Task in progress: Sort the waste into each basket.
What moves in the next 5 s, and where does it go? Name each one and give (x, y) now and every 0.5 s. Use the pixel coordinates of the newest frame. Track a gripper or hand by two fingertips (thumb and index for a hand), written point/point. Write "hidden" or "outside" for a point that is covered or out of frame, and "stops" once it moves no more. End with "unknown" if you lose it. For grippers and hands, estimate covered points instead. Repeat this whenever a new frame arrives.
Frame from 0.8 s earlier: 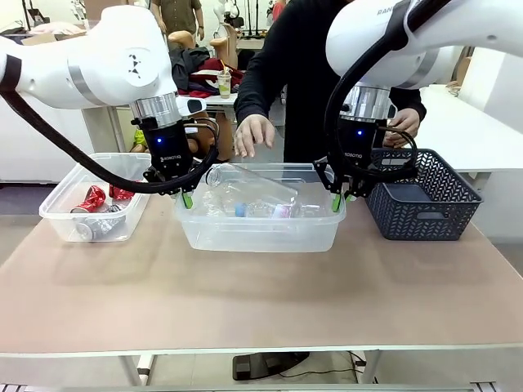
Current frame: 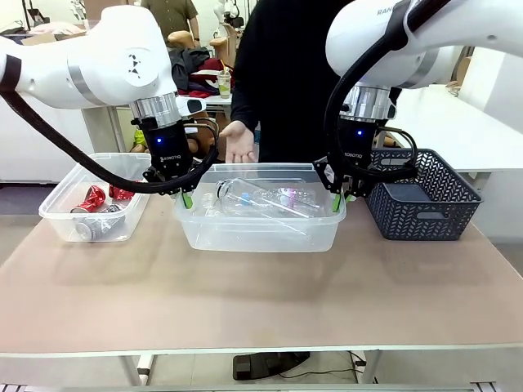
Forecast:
clear plastic bottle bin: (261, 207) (257, 203) (251, 175) (257, 175) (259, 175) (260, 175) (261, 175) (262, 175) (261, 176) (267, 173) (283, 168)
large clear plastic bottle: (263, 206) (263, 203) (255, 174) (260, 175) (262, 174) (263, 175) (265, 176) (266, 175) (264, 176) (270, 173) (285, 168)
small plastic bottle with blue cap: (279, 199) (279, 195) (275, 169) (278, 170) (279, 169) (280, 169) (281, 169) (282, 169) (280, 170) (285, 168) (299, 164)
hand on the left: (220, 137)/(228, 167) (209, 136)/(215, 173) (209, 143)/(209, 165) (215, 145)/(211, 166) (217, 144)/(211, 166) (218, 143)/(213, 165) (218, 140)/(216, 164) (216, 139)/(216, 164) (213, 140)/(216, 164) (219, 137)/(223, 161) (237, 133)/(240, 157)
hand on the right: (382, 136)/(384, 146) outside (319, 145)/(312, 169) (319, 146)/(311, 170) (318, 144)/(312, 170) (315, 142)/(313, 170) (312, 139)/(314, 169) (313, 138)/(314, 169) (312, 139)/(314, 170) (317, 137)/(319, 167) (331, 135)/(332, 164)
robot's left gripper: (189, 207)/(187, 207) (188, 203)/(186, 203) (192, 173)/(190, 174) (198, 175)/(196, 175) (197, 175)/(195, 175) (212, 168)/(183, 171) (214, 147)/(189, 150) (208, 153)/(176, 158) (209, 153)/(178, 157) (209, 152)/(178, 157) (194, 105)/(169, 124)
robot's right gripper: (338, 212)/(335, 211) (335, 209)/(332, 208) (322, 182)/(320, 182) (326, 179)/(324, 179) (326, 177)/(324, 177) (332, 169)/(323, 167) (344, 145)/(318, 137) (352, 140)/(319, 128) (353, 144)/(320, 133) (353, 142)/(320, 131) (405, 114)/(382, 73)

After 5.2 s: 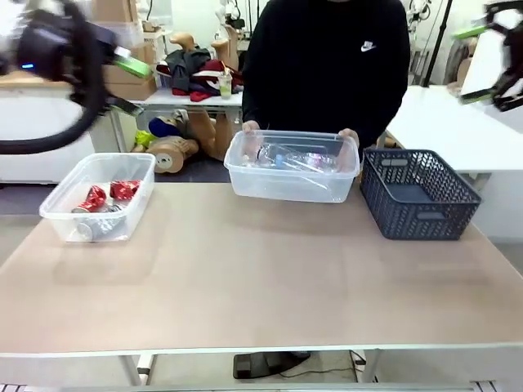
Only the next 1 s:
clear plastic bottle bin: (292, 166) (262, 146) (191, 187)
large clear plastic bottle: (293, 166) (261, 147) (191, 183)
small plastic bottle with blue cap: (307, 162) (276, 149) (208, 190)
hand on the left: (248, 131)/(249, 155) (226, 128)/(212, 136) (203, 150)/(191, 158)
hand on the right: (339, 134)/(339, 163) (322, 112)/(313, 169) (341, 122)/(322, 143)
robot's left gripper: (150, 77)/(141, 110) (95, 91)/(101, 129) (93, 86)/(100, 124)
robot's right gripper: (454, 100)/(447, 41) (478, 134)/(483, 81) (477, 127)/(482, 72)

